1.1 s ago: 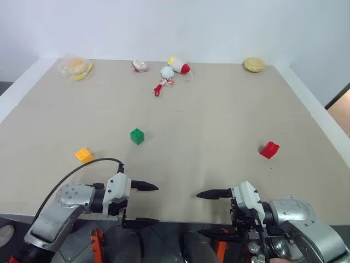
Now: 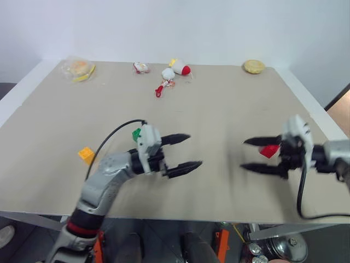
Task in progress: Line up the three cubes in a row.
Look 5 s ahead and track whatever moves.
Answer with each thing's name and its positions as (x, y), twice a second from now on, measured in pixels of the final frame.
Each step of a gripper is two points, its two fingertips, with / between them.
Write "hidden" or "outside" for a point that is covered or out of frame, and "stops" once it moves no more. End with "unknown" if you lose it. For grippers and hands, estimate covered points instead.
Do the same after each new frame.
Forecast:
red cube block: (270, 150) (270, 150) (271, 150) (262, 144) (243, 159) (234, 169) (226, 178) stops
green cube block: (138, 137) (138, 137) (138, 137) (137, 137) (138, 137) (138, 137) (138, 137) (138, 137) (142, 138) (159, 148) (177, 172)
left gripper: (191, 136)/(203, 162) (209, 130)/(226, 153) (211, 128)/(227, 151) (205, 131)/(218, 156) (182, 132)/(193, 156) (168, 129)/(181, 151) (153, 127)/(167, 145) (137, 126)/(152, 138) (143, 133)/(153, 142) (160, 143)/(167, 153) (181, 165)/(184, 180)
right gripper: (243, 142)/(240, 166) (276, 134)/(266, 147) (272, 144)/(261, 156) (262, 136)/(255, 146) (239, 144)/(238, 161) (225, 144)/(228, 168) (211, 141)/(215, 169) (197, 125)/(195, 151) (196, 121)/(192, 146) (200, 127)/(199, 154) (212, 150)/(213, 179)

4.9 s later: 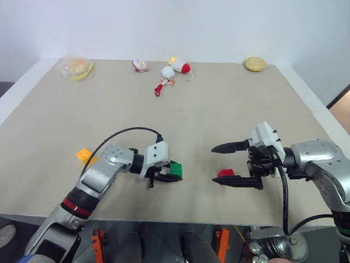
green cube block: (176, 171) (185, 174) (191, 176) (190, 178) stops
yellow cube block: (85, 157) (85, 157) (85, 157) (85, 157) (82, 159) (79, 159) (78, 158) (84, 158) (117, 157) (143, 164) (150, 170)
left gripper: (179, 165)/(183, 179) (188, 168)/(191, 182) (194, 169)/(197, 185) (184, 159)/(188, 183) (119, 134)/(130, 153) (82, 144)/(97, 160) (78, 149)/(92, 162) (89, 151)/(99, 161) (126, 152)/(130, 162) (153, 160)/(153, 173) (160, 162)/(160, 180)
right gripper: (211, 151)/(212, 179) (217, 149)/(217, 178) (219, 150)/(218, 179) (213, 143)/(212, 173) (181, 123)/(180, 151) (163, 122)/(162, 150) (163, 123)/(161, 151) (169, 124)/(167, 152) (192, 131)/(192, 161) (207, 137)/(206, 168) (209, 138)/(207, 169)

